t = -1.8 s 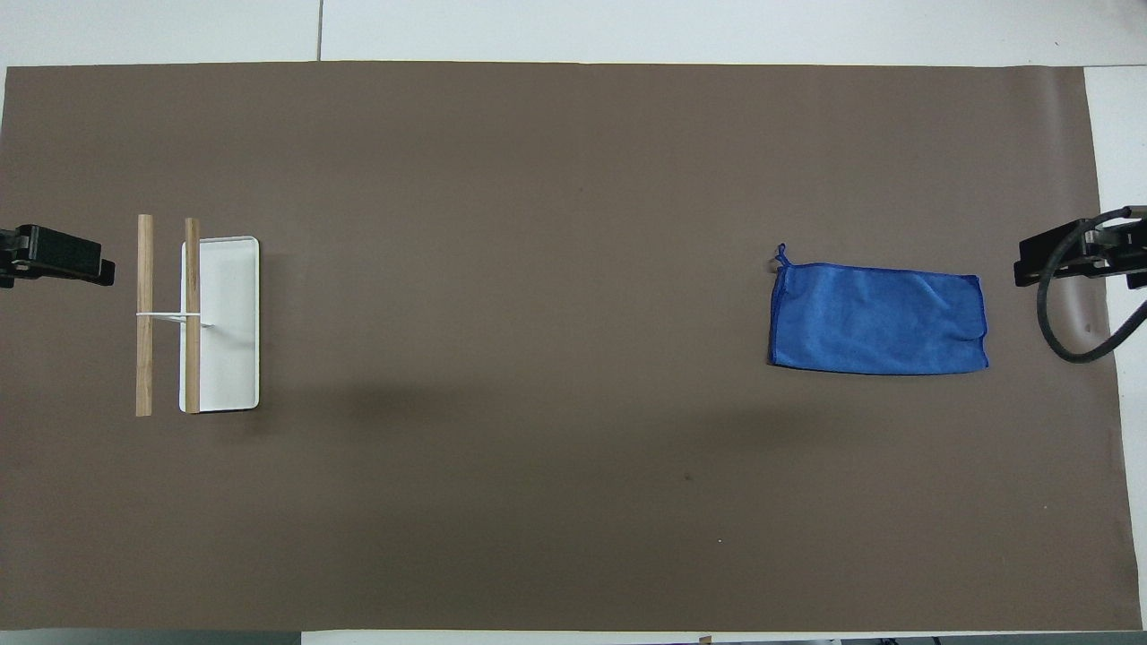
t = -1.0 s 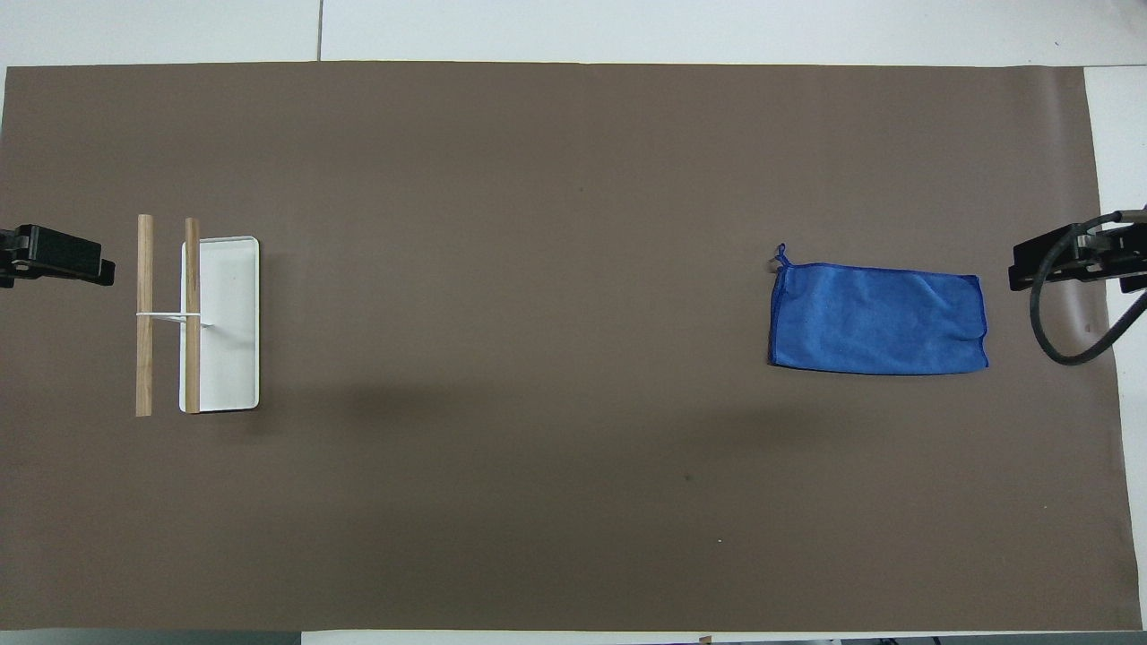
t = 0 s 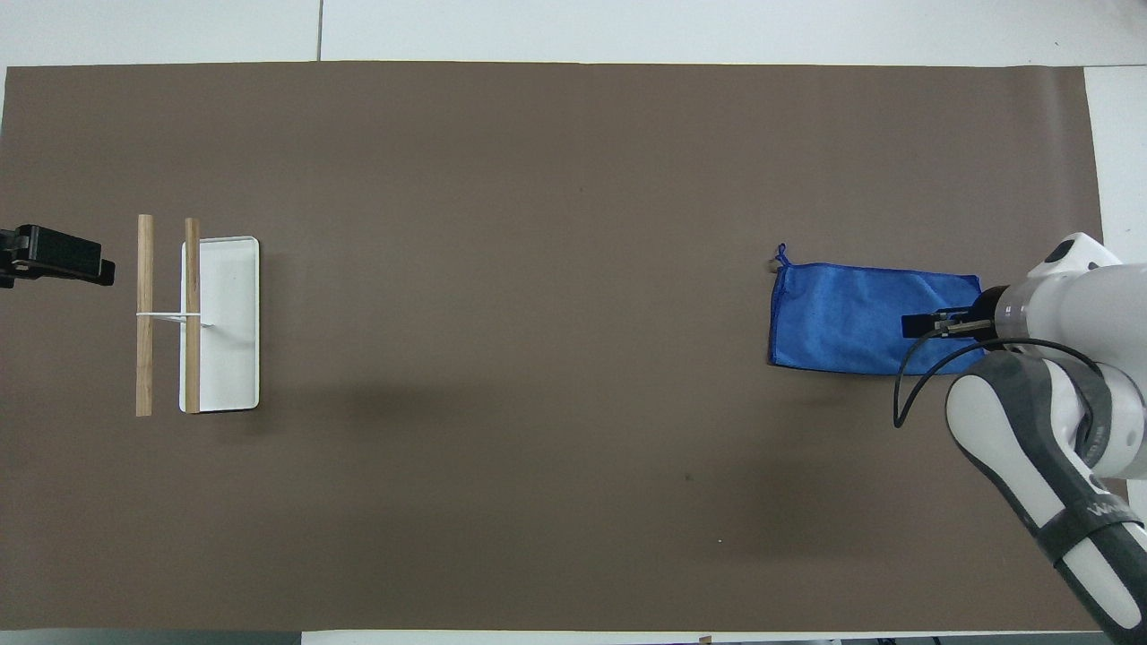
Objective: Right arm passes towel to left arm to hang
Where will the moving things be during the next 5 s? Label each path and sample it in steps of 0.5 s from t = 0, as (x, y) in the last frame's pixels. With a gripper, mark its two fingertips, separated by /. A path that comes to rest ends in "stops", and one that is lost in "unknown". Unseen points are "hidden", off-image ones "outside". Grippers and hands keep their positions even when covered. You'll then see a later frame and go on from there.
blue towel: (878, 319) (878, 319) (877, 319) (873, 316) (838, 285) (734, 216) (509, 225) (410, 232) (384, 234) (358, 253) (356, 255)
robot's left gripper: (104, 273)/(9, 277) (104, 273)/(9, 277) (104, 273)/(9, 277) (104, 273)/(9, 277) (104, 273)/(9, 277) (104, 273)/(9, 277) (104, 273)/(9, 277) (107, 276)/(13, 280) (231, 240)/(163, 298) (337, 208)/(320, 291) (372, 238)/(363, 292)
robot's right gripper: (971, 317)/(904, 324) (955, 324)/(893, 330) (937, 326)/(888, 332) (909, 326)/(906, 326) (900, 274)/(897, 274) (756, 199)/(753, 197) (540, 184)/(538, 181) (439, 187)/(438, 184) (403, 200)/(403, 196) (373, 222)/(373, 218) (374, 219)/(374, 216)

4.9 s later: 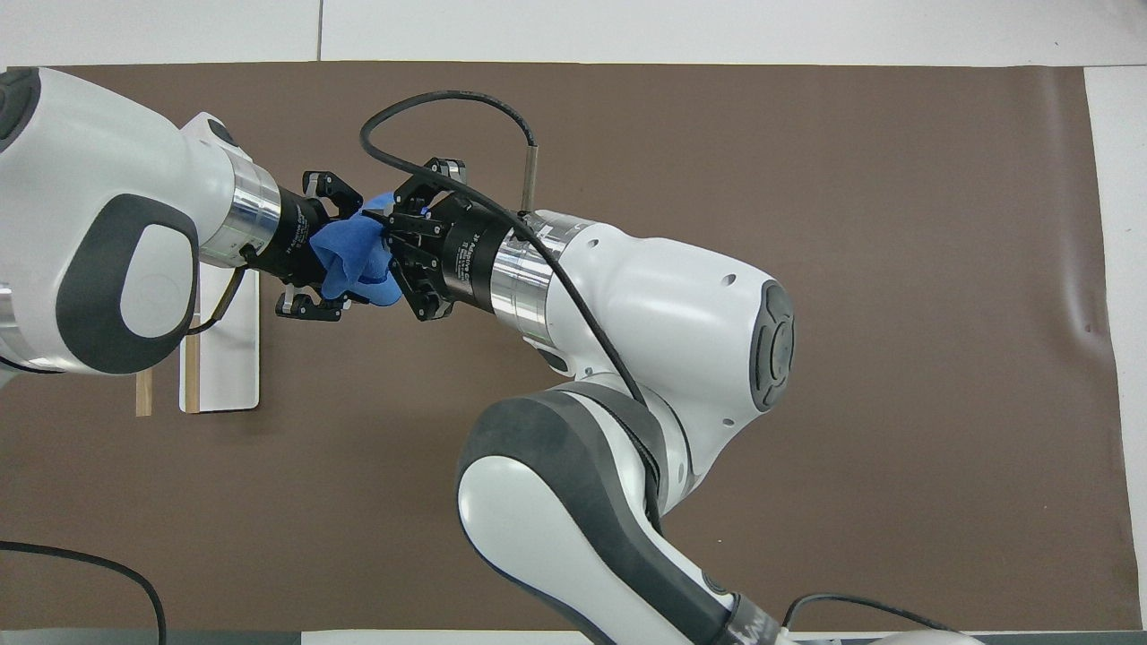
blue towel: (357, 256) (354, 244) (330, 245) (282, 259) (239, 263) (183, 251) (155, 247) (148, 257) (147, 261) (173, 265) (185, 266)
robot's left gripper: (373, 232)/(362, 295) (342, 253)/(341, 255) (306, 235)/(306, 236) (244, 231)/(244, 232) (187, 245)/(186, 247) (114, 223)/(114, 225) (52, 248)/(52, 249) (35, 259)/(35, 261) (22, 247)/(21, 248) (74, 295)/(73, 296) (95, 321)/(91, 332)
robot's right gripper: (371, 221)/(371, 218) (376, 218)/(377, 214) (409, 194)/(410, 185) (553, 211)/(531, 147) (746, 221)/(693, 178) (846, 237)/(771, 218) (1008, 264)/(913, 256) (1117, 270)/(1010, 258) (1103, 270)/(997, 260) stops

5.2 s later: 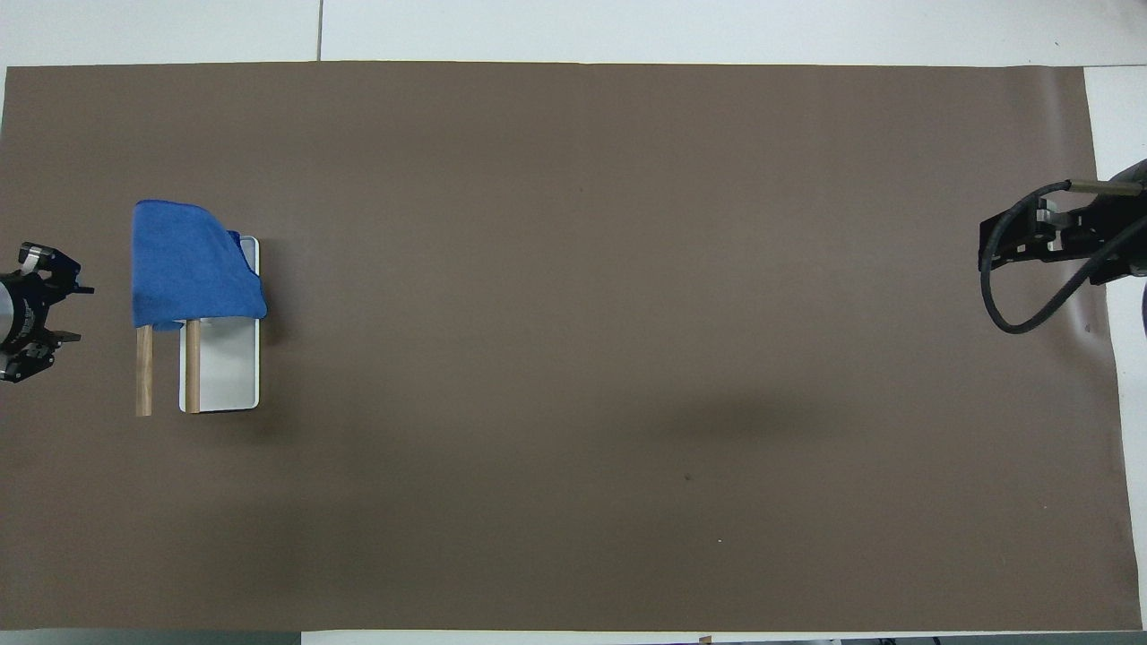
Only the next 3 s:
robot's left gripper: (85, 298)/(75, 334) (78, 212)/(45, 287) (171, 222)/(96, 261) (124, 247)/(33, 266) (88, 273)/outside (95, 275)/outside (98, 275)/(1, 278)

